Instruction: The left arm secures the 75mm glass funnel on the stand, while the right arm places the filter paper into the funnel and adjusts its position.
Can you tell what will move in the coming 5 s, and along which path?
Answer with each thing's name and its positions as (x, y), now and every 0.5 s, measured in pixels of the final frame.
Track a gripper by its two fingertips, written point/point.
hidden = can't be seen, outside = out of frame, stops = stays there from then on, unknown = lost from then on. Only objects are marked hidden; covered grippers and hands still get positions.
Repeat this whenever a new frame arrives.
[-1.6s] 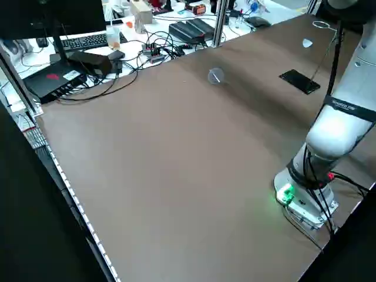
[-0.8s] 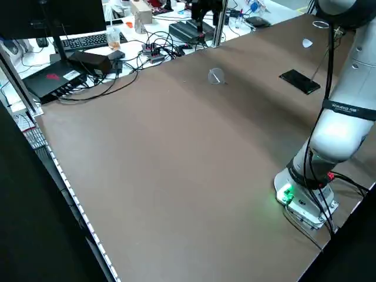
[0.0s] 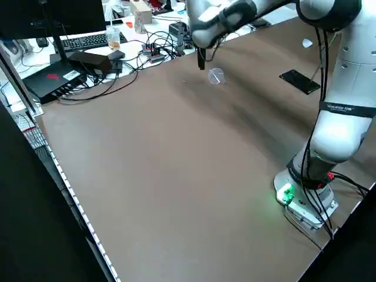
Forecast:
clear glass funnel: (216, 76) (216, 76) (216, 76) (216, 76) (216, 76) (216, 76) (216, 76) (216, 74) (216, 73) (215, 65) (215, 58)
black two-finger gripper: (187, 59)/(202, 69) (199, 65)/(212, 74) (210, 71)/(221, 77) (210, 71)/(221, 77) (211, 70)/(220, 75) (212, 70)/(220, 73) (213, 69)/(219, 72) (213, 68)/(219, 71) (213, 67)/(219, 69) (214, 58)/(220, 61) (214, 50)/(220, 53)

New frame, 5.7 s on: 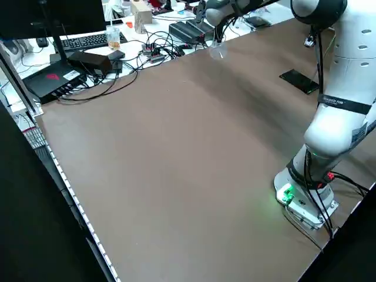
clear glass funnel: (218, 51) (224, 51) (228, 52) (230, 53) (231, 54) (231, 54) (232, 54) (233, 51) (241, 36) (256, 21) (278, 11)
black two-finger gripper: (216, 40)/(220, 42) (223, 40)/(227, 42) (228, 41)/(232, 43) (230, 43)/(233, 44) (231, 44)/(235, 46) (232, 45)/(235, 47) (234, 45)/(236, 47) (236, 42)/(238, 43) (243, 28)/(246, 29) (248, 19)/(250, 21) outside

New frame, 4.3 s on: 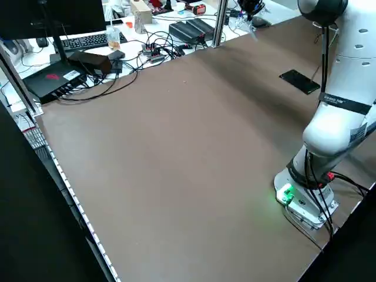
clear glass funnel: (246, 26) (267, 16) (289, 6) hidden hidden hidden hidden (321, 4) (322, 6) (322, 8) (323, 11)
black two-finger gripper: (248, 19)/(250, 21) outside outside outside outside outside outside outside outside outside (325, 3)/(328, 5)

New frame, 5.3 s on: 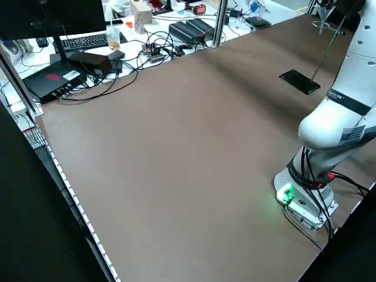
clear glass funnel: (324, 14) (322, 20) (321, 24) (320, 27) stops
black two-finger gripper: (325, 7)/(329, 8) (324, 14)/(327, 15) (323, 17)/(327, 18) (321, 20)/(328, 21) (315, 22)/(330, 23) (306, 23)/(328, 24) (284, 22)/(306, 24) (262, 21)/(284, 23) (243, 23)/(263, 25) (224, 27)/(243, 27) (219, 22)/(236, 22)

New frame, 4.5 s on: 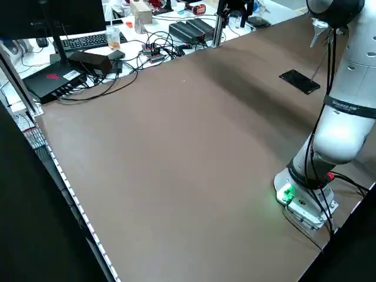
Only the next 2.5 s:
black two-finger gripper: (223, 27)/(242, 28) (218, 22)/(236, 22) (213, 17)/(230, 16) (209, 12)/(224, 10) (210, 8)/(226, 5) (211, 6)/(227, 1)

